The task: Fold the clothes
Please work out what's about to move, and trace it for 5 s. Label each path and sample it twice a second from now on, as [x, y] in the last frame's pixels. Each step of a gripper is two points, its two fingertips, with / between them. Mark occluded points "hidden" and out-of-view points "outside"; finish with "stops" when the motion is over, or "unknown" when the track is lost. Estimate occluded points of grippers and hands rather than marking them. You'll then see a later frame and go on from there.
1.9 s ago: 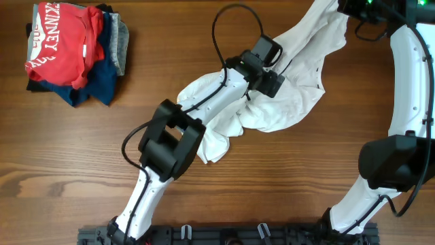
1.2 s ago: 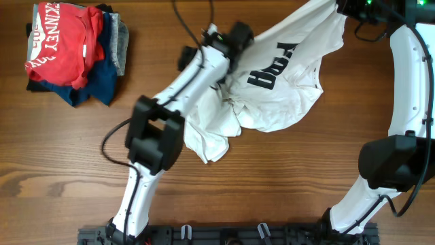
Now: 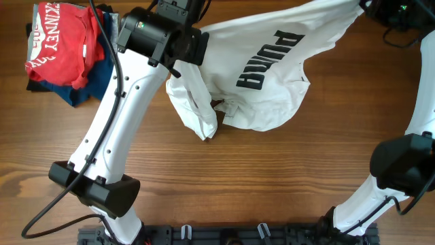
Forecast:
white Puma T-shirt: [255, 67] [272, 74] [289, 82] [289, 82] [289, 82] [289, 82] [289, 82] [297, 79] [291, 87] [284, 94] [268, 93]
robot's left gripper: [154, 33]/[194, 47] [127, 51]/[168, 60] [155, 57]/[191, 65] [214, 105]/[245, 118] [205, 110]/[234, 122] [215, 109]/[228, 113] [199, 109]/[199, 109] [166, 74]/[166, 74] [168, 83]/[169, 83] [165, 83]/[165, 83] [126, 69]/[157, 70]
robot's right gripper: [363, 1]/[364, 2] [373, 3]/[374, 3] [373, 5]/[373, 5] [373, 5]/[373, 5] [373, 6]/[373, 6] [374, 6]/[374, 6] [373, 10]/[373, 10] outside outside [409, 47]/[410, 47] [375, 38]/[375, 38]

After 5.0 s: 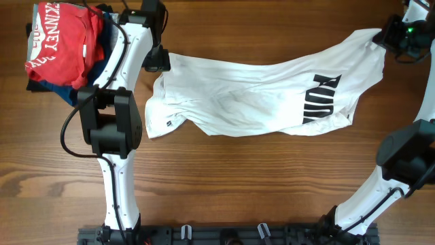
white Puma T-shirt: [268, 93] [268, 93] [268, 93] [268, 93] [268, 93] [268, 93] [268, 93] [268, 93] [268, 92] [265, 91] [284, 91]
robot's left gripper: [126, 69]/[157, 70] [171, 80]/[203, 81] [172, 95]/[194, 87] [161, 99]/[185, 89] [169, 100]/[187, 94] [166, 98]/[185, 92] [168, 98]/[180, 93] [171, 99]/[179, 95] [175, 95]/[175, 95] [166, 72]/[166, 72] [95, 12]/[95, 12]
robot's right gripper: [375, 38]/[375, 38] [373, 38]/[373, 38] [373, 39]/[373, 39] [372, 39]/[373, 39] [372, 39]/[373, 39] [372, 39]/[373, 39] [372, 39]/[373, 39] [373, 38]/[373, 38] [373, 37]/[373, 37] [374, 36]/[374, 36] [403, 18]/[403, 18]

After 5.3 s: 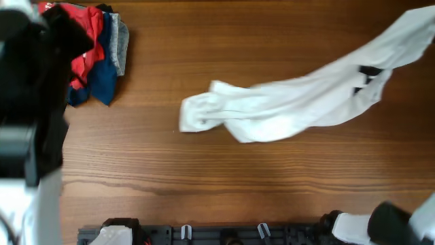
white Puma T-shirt: [319, 94] [333, 103] [333, 103] [333, 103] [333, 103] [333, 103] [327, 102] [304, 92] [264, 62] [264, 56] [276, 74]
robot's left gripper: [68, 9]/[68, 9] [146, 36]/[165, 33] [216, 76]/[241, 77] [238, 94]/[266, 98] [241, 101]/[265, 108] [245, 106]/[260, 112] [253, 106]/[253, 106] [198, 34]/[198, 34] outside [92, 6]/[92, 6] outside
robot's right gripper: outside [434, 18]/[434, 18] [421, 21]/[421, 21] [419, 22]/[419, 22] [419, 22]/[419, 22] [419, 23]/[419, 23] [419, 23]/[419, 23] [404, 13]/[404, 13] [404, 4]/[404, 4] outside outside

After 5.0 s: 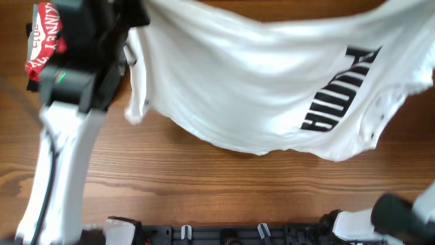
white Puma T-shirt: [275, 78] [282, 33] [292, 18] [267, 46] [263, 62] [263, 76] [261, 85] [260, 89] stops
robot's left gripper: outside outside [152, 0]/[152, 0] [163, 59]/[163, 59] [159, 88]/[159, 88] [163, 113]/[163, 113] [181, 154]/[182, 154] [172, 162]/[172, 162] [154, 164]/[185, 157] [161, 95]/[192, 84] [139, 83]/[163, 73]
robot's right gripper: outside outside outside [362, 26]/[362, 26] [363, 50]/[363, 50] [368, 86]/[368, 87] [348, 119]/[348, 119] [362, 111]/[364, 112] [378, 103]/[395, 118] [357, 21]/[385, 29] [327, 9]/[358, 9]

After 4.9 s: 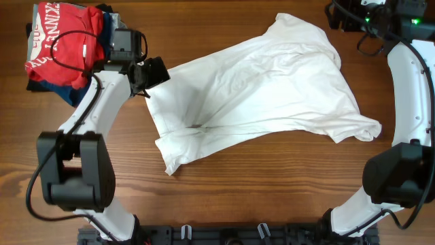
white Puma T-shirt: [262, 91] [262, 91] [261, 90] [256, 90] [248, 87] [243, 86] stops
robot's left gripper: [138, 84]/[163, 73] [141, 83]/[155, 78] [148, 81]/[148, 81] [148, 62]/[148, 62] [132, 45]/[132, 45] [130, 37]/[145, 32] [130, 43]/[162, 35] [137, 125]/[168, 108] [145, 127]/[174, 116] [144, 127]/[157, 116] [145, 130]/[158, 119]
robot's right gripper: [327, 8]/[358, 8] [326, 16]/[354, 17] [326, 18]/[354, 19] [325, 24]/[352, 26] [324, 29]/[351, 32] [324, 23]/[354, 26] [317, 30]/[349, 33] [316, 34]/[347, 38] [314, 33]/[345, 38] stops

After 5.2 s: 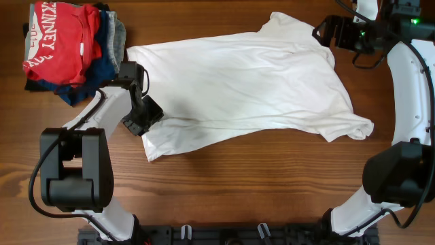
robot's left gripper: [146, 128]/[156, 119] [149, 125]/[150, 124] [149, 131]/[149, 131] [140, 113]/[140, 113] [133, 105]/[133, 105] [116, 105]/[116, 105] [109, 104]/[109, 104] stops
robot's right gripper: [314, 33]/[343, 38] [314, 33]/[343, 38] [316, 42]/[340, 48] [333, 70]/[358, 85] [338, 111]/[356, 127] [344, 118]/[360, 135] [339, 126]/[354, 140] [334, 128]/[338, 132] [338, 126]/[341, 129] [331, 135]/[345, 146] [332, 126]/[342, 136]

